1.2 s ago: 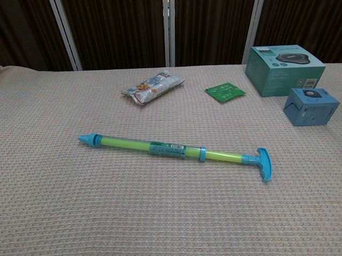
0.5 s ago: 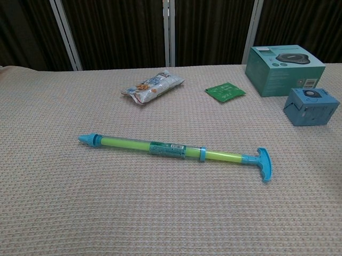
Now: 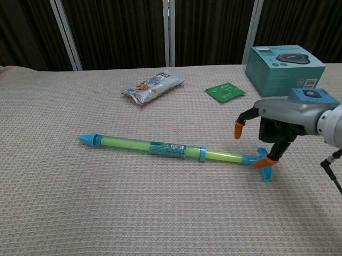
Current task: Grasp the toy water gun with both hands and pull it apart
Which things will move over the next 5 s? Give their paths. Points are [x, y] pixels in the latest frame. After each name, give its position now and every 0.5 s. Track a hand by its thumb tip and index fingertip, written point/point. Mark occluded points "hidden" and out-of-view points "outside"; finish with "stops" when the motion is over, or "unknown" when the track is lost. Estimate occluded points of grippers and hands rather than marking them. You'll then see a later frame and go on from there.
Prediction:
green and blue toy water gun: [175, 151] [175, 151] [175, 151] [175, 150] [175, 146] [173, 146] [171, 145] [167, 143] [166, 143] [167, 142] [168, 135]
left robot hand: outside outside outside outside outside [42, 141]/[70, 92] [91, 150]/[112, 118] [106, 155]/[124, 127] [111, 153]/[125, 130] [113, 147]/[119, 134] [95, 142]/[99, 129]
right robot hand: [255, 166]/[237, 138] [242, 166]/[233, 149] [242, 167]/[236, 152] [244, 168]/[239, 154] [243, 162]/[241, 151] [241, 158]/[240, 148] [239, 158]/[237, 147] [236, 156]/[234, 145] [236, 155]/[235, 144] [239, 153]/[237, 142] [255, 143]/[252, 133]

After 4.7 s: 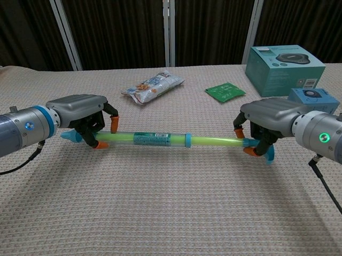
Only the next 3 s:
green and blue toy water gun: [167, 140] [168, 132] [169, 125] [169, 126] [173, 134] [179, 145] [179, 145]
left robot hand: [107, 146]/[114, 132] [86, 139]/[89, 127] [64, 135]/[67, 124] [59, 135]/[62, 125] [48, 129]/[58, 101] [36, 120]/[55, 66] outside
right robot hand: [244, 150]/[242, 139] [262, 139]/[260, 129] [283, 130]/[281, 120] [290, 131]/[278, 115] [302, 132]/[279, 97] [315, 131]/[283, 75] outside

